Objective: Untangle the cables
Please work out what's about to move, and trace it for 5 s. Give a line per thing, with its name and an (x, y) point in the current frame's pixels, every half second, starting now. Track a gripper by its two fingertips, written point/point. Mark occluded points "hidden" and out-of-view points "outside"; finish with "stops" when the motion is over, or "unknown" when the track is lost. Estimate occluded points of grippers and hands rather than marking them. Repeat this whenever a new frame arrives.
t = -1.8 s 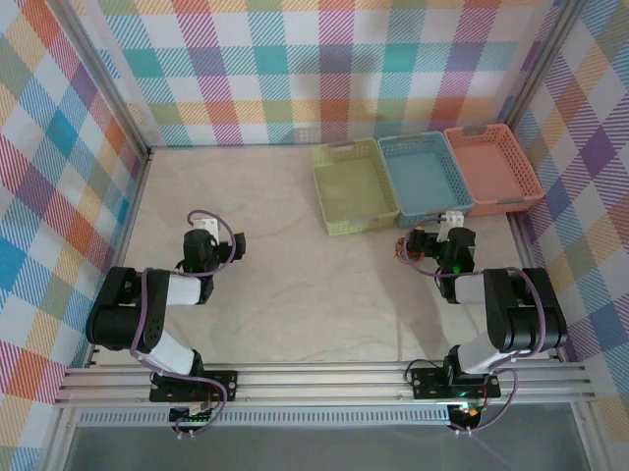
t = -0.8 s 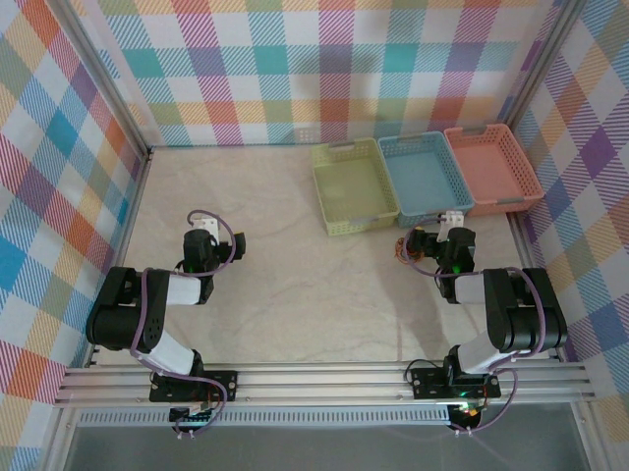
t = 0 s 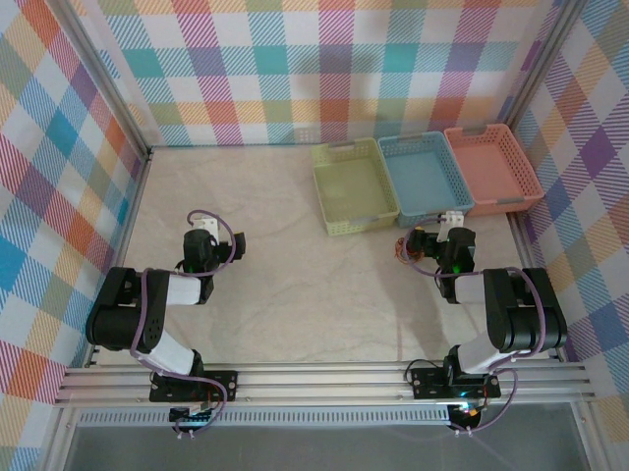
green plastic basket: (355, 186) (355, 186) (355, 186) (354, 186) (352, 186) (345, 184) (316, 181) (292, 185) (282, 186) stops
blue plastic basket: (425, 178) (425, 178) (425, 178) (424, 178) (422, 178) (416, 175) (392, 171) (366, 175) (355, 177) stops
pink plastic basket: (492, 170) (492, 170) (492, 170) (492, 170) (490, 170) (486, 172) (463, 176) (439, 175) (428, 177) stops
robot's left gripper: (203, 235)/(236, 233) (180, 199)/(213, 184) (210, 235)/(239, 224) (212, 271)/(240, 261) stops
robot's right gripper: (418, 228)/(451, 229) (436, 186)/(471, 193) (439, 169)/(470, 177) (448, 168)/(474, 174) (450, 180)/(469, 182) (451, 181)/(458, 182) (423, 181)/(428, 181) (397, 184)/(401, 183) (383, 183)/(394, 183) (404, 183)/(422, 186) (418, 241)/(437, 247)

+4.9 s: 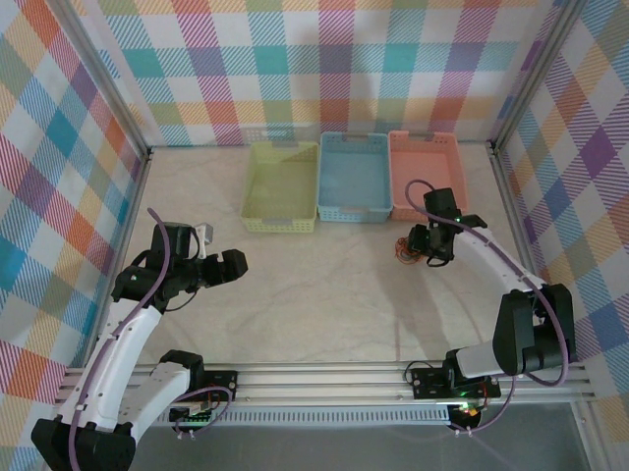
black cable: (417, 244) (416, 244) (412, 244) (382, 247) (336, 261) (314, 268) stops
orange cable: (410, 251) (409, 251) (406, 251) (378, 254) (334, 267) (312, 275) stops
green cable: (413, 245) (412, 245) (409, 245) (381, 249) (335, 262) (311, 269) stops
dark brown cable: (413, 248) (412, 248) (409, 248) (380, 252) (335, 265) (313, 272) stops
robot's left gripper: (215, 271)/(243, 263) (215, 271)/(244, 263) (216, 272)/(244, 264) (216, 272)/(244, 264) (210, 267)/(239, 259) (257, 284)/(281, 276) (284, 268)/(304, 262) (296, 257)/(308, 255) (302, 262)/(305, 262) stops
robot's right gripper: (415, 244)/(433, 249) (419, 242)/(436, 249) (413, 242)/(423, 247) (391, 245)/(392, 246) (327, 255)/(329, 254) (313, 265)/(324, 260) (338, 246)/(343, 245) (334, 248)/(340, 247) (330, 252)/(336, 251) (319, 250)/(325, 248) (318, 254)/(325, 252)

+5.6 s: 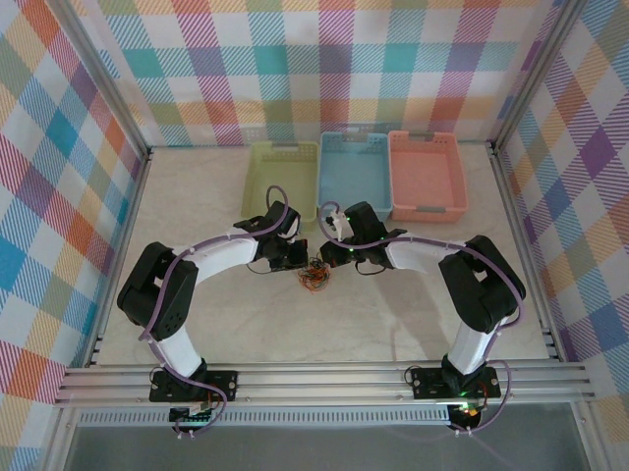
black cable: (316, 269) (330, 259) (343, 250) (347, 246) (349, 244) (342, 256) (332, 273) (324, 286) stops
orange cable: (313, 278) (318, 271) (322, 264) (309, 258) (300, 251) (296, 257) (293, 266) (291, 273) stops
green cable: (313, 270) (313, 265) (314, 260) (301, 252) (289, 245) (285, 247) (285, 251) (284, 254) stops
dark brown cable: (316, 274) (321, 266) (326, 259) (315, 253) (308, 245) (304, 254) (300, 267) (297, 278) stops
robot's left gripper: (305, 264)/(305, 264) (304, 263)/(304, 263) (301, 260)/(301, 260) (284, 253)/(285, 253) (268, 244)/(268, 244) (253, 241)/(253, 241) (264, 242)/(264, 242) (268, 242)/(268, 242) (264, 242)/(264, 242) (259, 245)/(259, 245) (258, 245)/(258, 245)
robot's right gripper: (321, 255)/(321, 255) (339, 247)/(339, 247) (374, 235)/(375, 235) (396, 234)/(397, 234) (408, 237)/(409, 237) (417, 236)/(417, 236) (396, 241)/(406, 245) (340, 242)/(352, 240) (310, 272)/(319, 264) (309, 292)/(316, 281) (308, 295)/(314, 286)

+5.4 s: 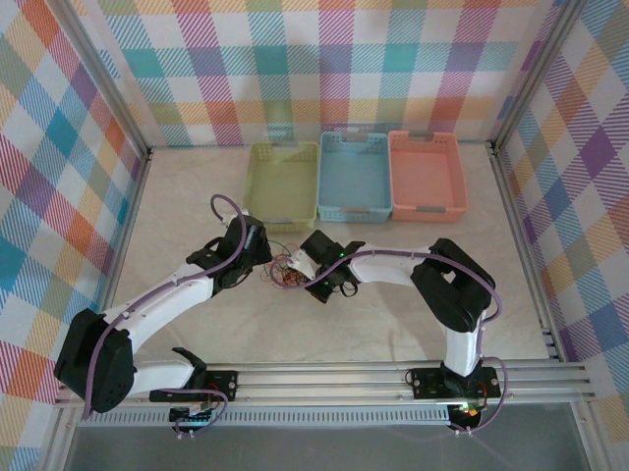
black cable: (322, 287) (330, 263) (335, 248) (336, 247) (338, 246) (347, 248) (366, 256) (367, 264) (363, 272) (360, 280) (364, 273)
orange cable: (287, 274) (302, 257) (306, 247) (295, 248) (283, 248) (275, 255) (271, 271) stops
green cable: (281, 256) (288, 247) (287, 241) (273, 240) (259, 239) (252, 242) (255, 250) (257, 251) stops
dark brown cable: (294, 279) (309, 263) (311, 254) (295, 255) (278, 255) (265, 262) (256, 280) stops
robot's left gripper: (259, 244)/(259, 244) (257, 246)/(257, 246) (257, 245)/(257, 245) (244, 242)/(244, 242) (223, 241)/(223, 241) (214, 243)/(214, 243) (228, 245)/(228, 245) (238, 244)/(238, 244) stops
robot's right gripper: (312, 288)/(312, 288) (332, 263)/(332, 262) (382, 235)/(382, 235) (410, 233)/(411, 234) (426, 239)/(427, 239) (443, 247)/(444, 248) (436, 246)/(436, 247) (421, 240)/(433, 246) (365, 235)/(381, 235) (319, 256)/(335, 248) (312, 265)/(324, 259)

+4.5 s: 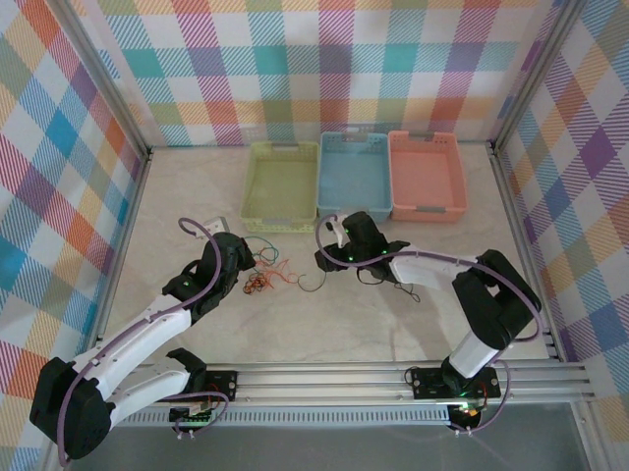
black cable: (360, 280) (364, 273) (368, 266) (377, 249) (395, 197) (367, 164) (343, 136) (347, 157) (347, 169) stops
orange cable: (269, 275) (274, 273) (278, 272) stops
green cable: (260, 251) (261, 252) (262, 252) (262, 252) (263, 252) (263, 252) (263, 252) (265, 252) (267, 253) (272, 254) (276, 255)
dark brown cable: (255, 284) (256, 283) (257, 282) (260, 282) (268, 284) stops
robot's left gripper: (239, 243)/(239, 243) (239, 243)/(239, 243) (239, 243)/(239, 243) (239, 243)/(239, 243) (238, 242)/(238, 242) (239, 242)/(239, 242) (240, 242)/(240, 242) (241, 241)/(241, 241) (244, 242)/(244, 242) (250, 242)/(250, 242) (254, 243)/(254, 243)
robot's right gripper: (319, 256)/(335, 248) (312, 265)/(324, 259) (323, 265)/(324, 265) (371, 214)/(372, 214) (405, 151)/(406, 151) (370, 87)/(372, 87) (345, 88)/(346, 88) (355, 142)/(356, 142) (351, 164)/(365, 164) (333, 213)/(342, 210) (305, 270)/(312, 260)

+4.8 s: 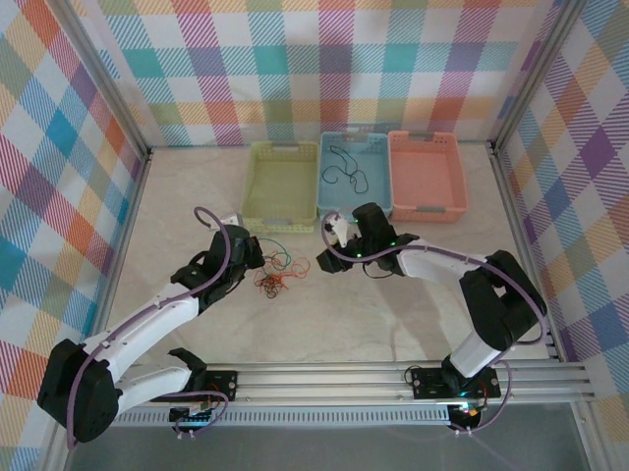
orange cable: (281, 272) (281, 273) (281, 274) (295, 265) (309, 256) (320, 250) (320, 253) (318, 258) (315, 263) (311, 266) (309, 267)
green cable: (275, 255) (276, 255) (276, 255) (270, 249) (263, 243) (254, 238) (239, 239) (238, 241) (240, 243) stops
dark brown cable: (269, 285) (269, 285) (269, 285) (286, 274) (303, 263) (315, 254) (310, 255) (306, 260) (301, 265) (294, 268) (291, 269)
robot's left gripper: (253, 243)/(253, 243) (255, 244)/(255, 244) (255, 242)/(255, 242) (252, 241)/(252, 241) (245, 237)/(245, 237) (221, 237)/(221, 237) (207, 243)/(207, 243) (199, 244)/(199, 244) (213, 241)/(213, 241) (216, 242)/(216, 242) (219, 244)/(219, 243)
robot's right gripper: (316, 260)/(324, 253) (296, 275)/(303, 263) (300, 270)/(300, 270) (333, 239)/(334, 238) (393, 222)/(394, 222) (425, 229)/(426, 229) (454, 240)/(455, 241) (459, 244)/(459, 245) (444, 241)/(444, 242) (427, 228)/(438, 234) (325, 246)/(337, 237)

